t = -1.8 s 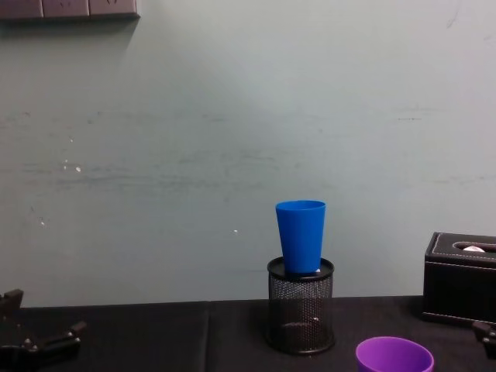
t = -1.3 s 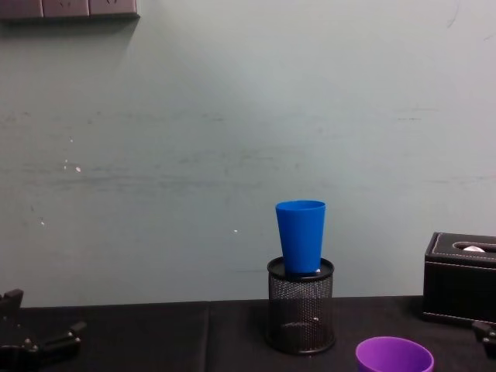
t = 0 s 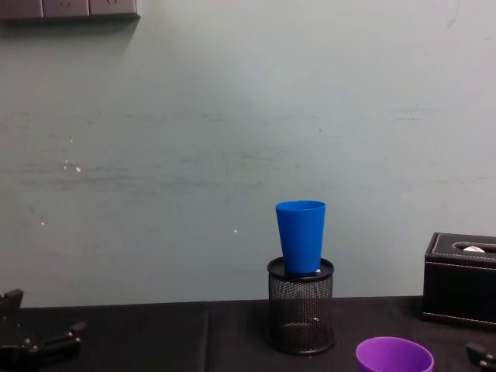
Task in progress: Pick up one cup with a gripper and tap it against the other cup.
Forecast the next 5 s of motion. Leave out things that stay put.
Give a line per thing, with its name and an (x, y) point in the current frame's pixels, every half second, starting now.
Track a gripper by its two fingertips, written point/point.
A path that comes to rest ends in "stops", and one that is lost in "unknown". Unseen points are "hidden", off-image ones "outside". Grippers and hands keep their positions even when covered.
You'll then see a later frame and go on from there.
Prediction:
robot's right gripper: (473, 353)/outside outside outside outside/(475, 365) outside/(462, 363) outside/(450, 365) outside/(440, 368) outside/(440, 367) outside/(441, 367) outside/(432, 363) outside/(417, 357)

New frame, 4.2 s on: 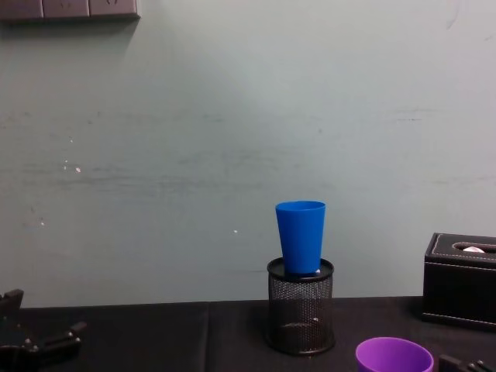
purple plastic cup: (394, 370) (394, 370) (394, 370) (394, 370) (394, 370) (394, 370) (394, 370) (395, 369) (395, 367) (394, 360) (397, 333)
robot's right gripper: outside/(439, 366) outside/(425, 361) outside/(412, 356) outside/(406, 353) outside/(406, 354) outside/(399, 357) outside/(399, 357) outside/(399, 357) outside/(399, 356) (361, 363)/(399, 338) (363, 330)/(400, 307)

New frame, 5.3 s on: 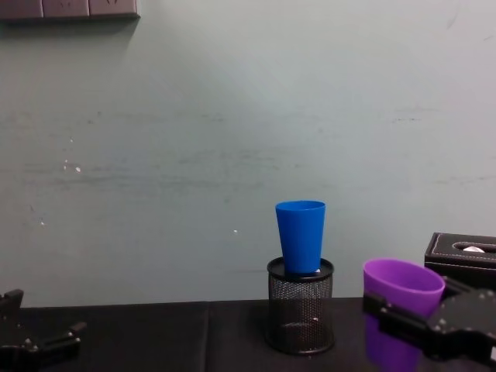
purple plastic cup: (400, 314) (402, 305) (402, 305) (401, 306) (399, 303) (389, 289) (376, 273) (361, 255) (346, 236) (335, 232) (330, 229)
robot's right gripper: (366, 300)/(404, 280) (368, 290)/(406, 271) (368, 291)/(406, 272) (368, 292)/(406, 273) (368, 292)/(406, 273) (361, 283)/(399, 264) (342, 260)/(380, 245) (333, 244)/(370, 231) (319, 224)/(355, 210) (310, 221)/(345, 208) (305, 220)/(340, 207)

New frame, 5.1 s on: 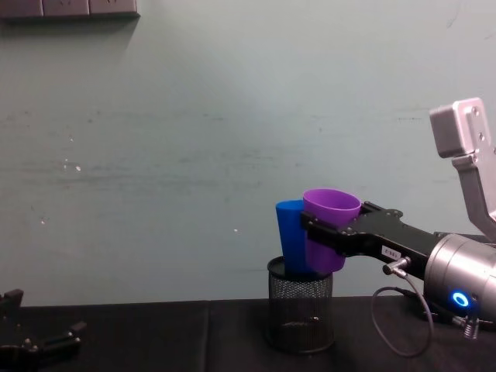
purple plastic cup: (329, 229) (326, 226) (331, 226) (337, 226) (342, 228) (348, 232) (354, 236) stops
robot's right gripper: (304, 218)/(338, 205) (302, 215)/(336, 202) (300, 214)/(335, 201) (309, 214)/(343, 202) (318, 217)/(353, 204) (329, 226)/(364, 212) stops

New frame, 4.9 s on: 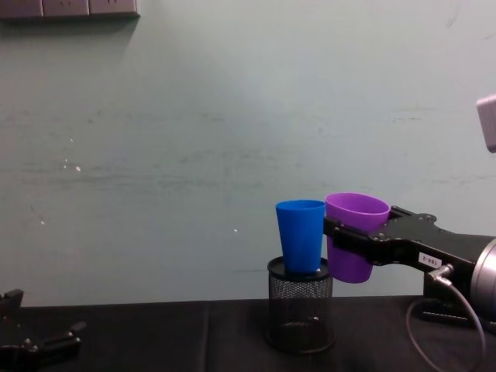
purple plastic cup: (354, 236) (354, 236) (354, 236) (355, 236) (363, 257) (373, 293) (377, 336) (386, 355) (391, 363) (387, 367) (386, 368)
robot's right gripper: (327, 224)/(362, 211) (327, 224)/(362, 211) (327, 224)/(362, 211) (326, 222)/(361, 207) (334, 245)/(369, 230) (341, 281)/(377, 262) (347, 326)/(384, 303) (357, 350)/(394, 329) (359, 364)/(396, 342) (356, 370)/(392, 348) outside/(395, 346)

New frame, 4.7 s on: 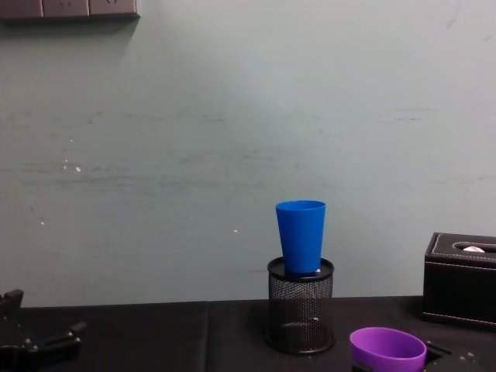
robot's right gripper: (356, 370)/(392, 348) outside/(399, 344) (350, 370)/(399, 338) (346, 350)/(396, 318) (353, 321)/(403, 292) (355, 312)/(406, 284) (354, 313)/(405, 285) (362, 307)/(414, 281) (393, 292)/(450, 273) (411, 302)/(470, 285) (423, 315)/(483, 300)

